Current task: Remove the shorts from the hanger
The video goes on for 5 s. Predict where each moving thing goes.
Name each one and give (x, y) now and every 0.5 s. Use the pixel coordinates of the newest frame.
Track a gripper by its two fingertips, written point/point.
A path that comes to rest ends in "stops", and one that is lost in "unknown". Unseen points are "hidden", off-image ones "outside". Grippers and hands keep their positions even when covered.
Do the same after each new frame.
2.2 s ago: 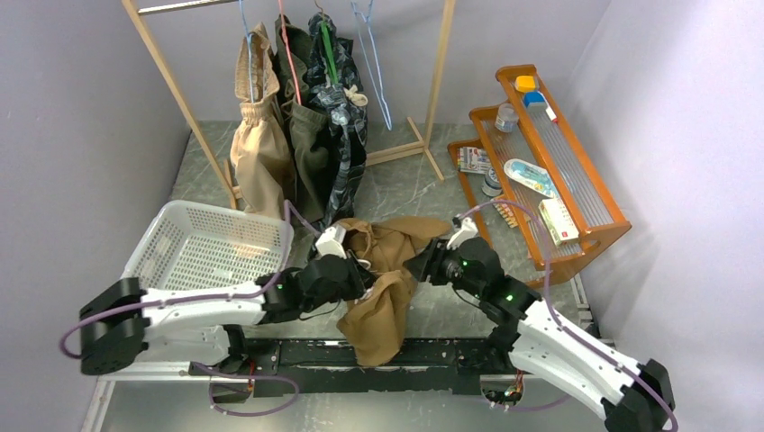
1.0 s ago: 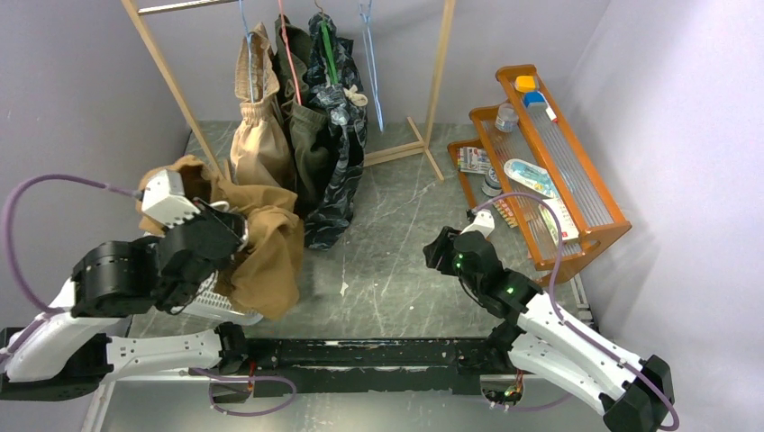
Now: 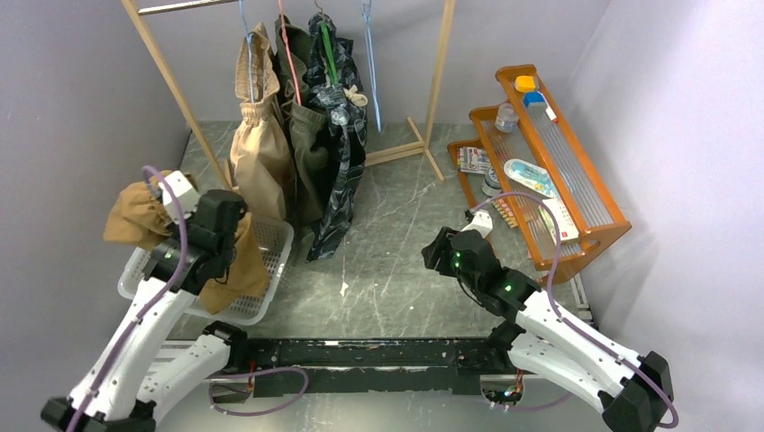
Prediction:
brown shorts: (197, 240) (205, 252) (198, 256) (204, 265) (212, 261) (216, 261) (216, 260) (216, 260) (215, 260) (229, 263) (229, 259)
robot's left gripper: (200, 225)/(203, 224) (207, 240)/(209, 238) (190, 248)/(191, 246) (195, 267)/(202, 254) (197, 246)/(214, 216) (184, 241)/(203, 210) (142, 250)/(158, 214) (140, 244)/(156, 211) (182, 228)/(182, 227) (238, 254)/(238, 253) (213, 250)/(221, 230)

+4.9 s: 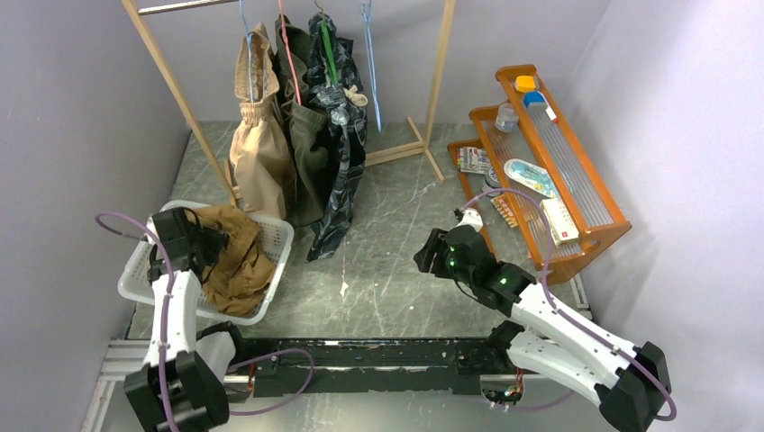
robot's left gripper: (220, 249)/(225, 235) (187, 254)/(199, 223) (184, 240)/(199, 210) (193, 257)/(206, 227) (178, 237)/(195, 205) (206, 245)/(226, 219) (200, 235)/(226, 214) stops
robot's right gripper: (416, 256)/(434, 259) (414, 259)/(433, 261) (414, 259)/(432, 262) (414, 256)/(433, 258) (408, 251)/(431, 253) (386, 217)/(408, 212) (346, 172)/(373, 163) (317, 126)/(349, 116) (320, 106)/(350, 98) (321, 110)/(354, 99) (329, 95)/(361, 88)

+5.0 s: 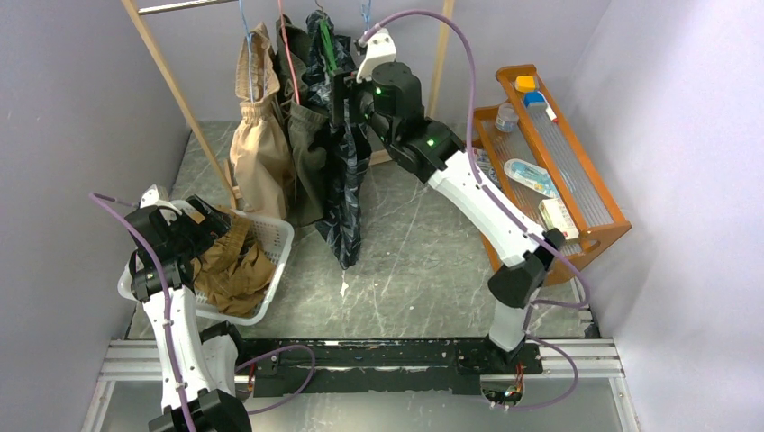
dark patterned shorts: (340, 138) (341, 141) (341, 141) (344, 135) (343, 131) (343, 131) (346, 133) (356, 151) (366, 187) (375, 220) (371, 228)
green hanger: (330, 50) (330, 50) (326, 50) (331, 45) (332, 42) (332, 42) (340, 48) (351, 75) (380, 146) (408, 216) (389, 230)
robot's left gripper: (203, 238)/(229, 217) (203, 238)/(229, 217) (204, 238)/(229, 217) (203, 238)/(229, 217) (204, 238)/(229, 217) (204, 239)/(229, 218) (203, 239)/(229, 218) (197, 237)/(224, 216) (195, 238)/(222, 216) (234, 248)/(255, 230) (263, 252)/(280, 240)
robot's right gripper: (329, 95)/(360, 88) (331, 97)/(344, 93) (340, 93)/(343, 91) (345, 90)/(348, 89) (345, 93)/(349, 92) (347, 89)/(351, 88) (355, 94)/(359, 93) (365, 116)/(369, 115) (388, 168)/(391, 167) (423, 250)/(426, 249) (403, 265)/(405, 264)

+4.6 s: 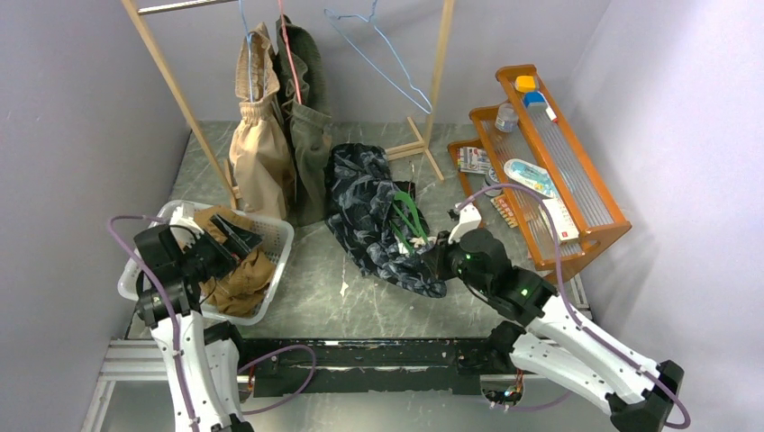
dark patterned shorts: (376, 222) (370, 229) (367, 234) (367, 237) (368, 240) (369, 246) (369, 256) (369, 270) (369, 271) (369, 270) (371, 265)
green hanger: (407, 221) (386, 231) (372, 240) (371, 247) (368, 252) (365, 251) (364, 263) (362, 286) (362, 286) (362, 286) (367, 277)
robot's left gripper: (245, 254)/(264, 236) (272, 253)/(289, 243) (304, 246)/(327, 239) (324, 248)/(347, 244) (326, 244)/(339, 241) (314, 235)/(315, 235) (320, 242)/(320, 242) (324, 262)/(324, 261) stops
robot's right gripper: (423, 254)/(425, 254) (400, 267)/(403, 266) (402, 271)/(404, 270) (399, 281)/(401, 279) (403, 282)/(405, 280) (406, 284)/(408, 282) (401, 285)/(403, 284) (388, 299)/(406, 289) (378, 286)/(392, 282) (371, 287)/(383, 281) (380, 275)/(380, 274)

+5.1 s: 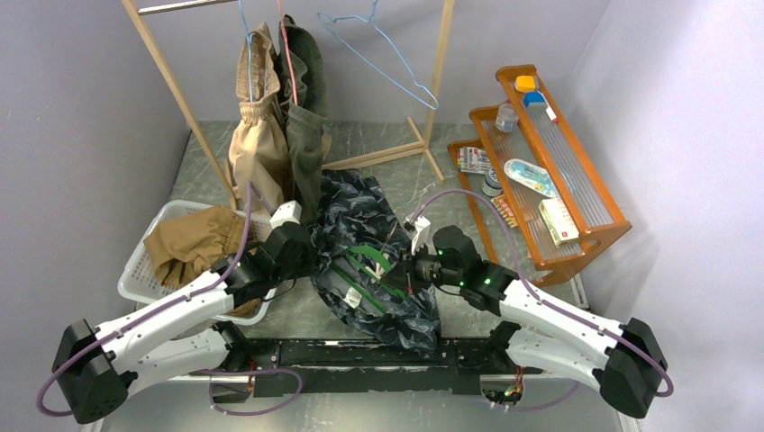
green hanger: (368, 274) (367, 274) (364, 267) (360, 255) (395, 234) (402, 236) (402, 232) (403, 229) (406, 222) stops
robot's left gripper: (320, 258)/(320, 258) (302, 245)/(303, 245) (291, 246)/(291, 245) (286, 250)/(287, 250) (315, 249)/(320, 249) (330, 256)/(352, 257) (380, 273)/(402, 278) (406, 289)/(422, 294) (409, 289)/(410, 290) (406, 280)/(407, 281) (398, 288)/(399, 288)
robot's right gripper: (382, 279)/(382, 279) (388, 295)/(388, 295) (398, 288)/(398, 288) (400, 283)/(400, 283) (418, 258)/(418, 258) (414, 257)/(415, 257) (408, 252)/(409, 252) (407, 249)/(408, 249) (412, 242)/(412, 242) (409, 233)/(410, 233) (414, 231)/(414, 232)

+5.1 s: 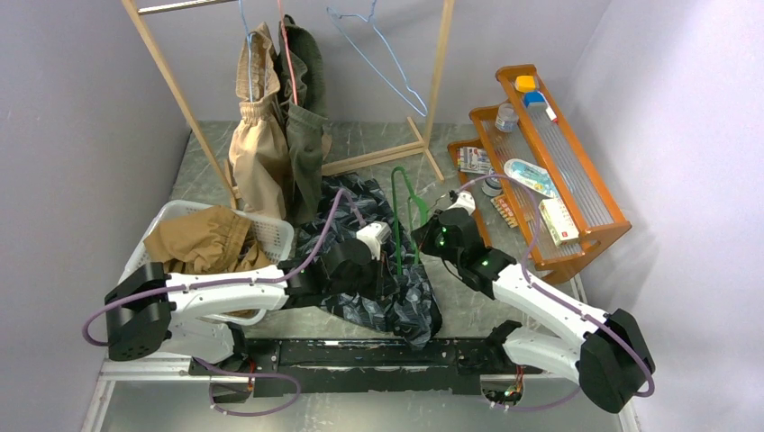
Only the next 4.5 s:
green hanger: (407, 220) (411, 217) (419, 217) (416, 229) (412, 242) (408, 252) (403, 251) stops
robot's left gripper: (399, 289)/(399, 289) (404, 290)/(421, 298) (405, 295)/(406, 295) (374, 315)/(374, 315) (349, 269)/(377, 269) (373, 257)/(398, 254) (390, 246)/(395, 245) (393, 243)/(394, 242) (392, 239)/(393, 238) (387, 242)/(388, 241)
robot's right gripper: (415, 233)/(415, 233) (416, 229)/(416, 230) (423, 228)/(423, 228) (432, 187)/(433, 188) (429, 227)/(429, 227) (421, 253)/(421, 253) (417, 254)/(417, 254) (419, 258)/(433, 257) (436, 220)/(460, 225) (427, 196)/(441, 197)

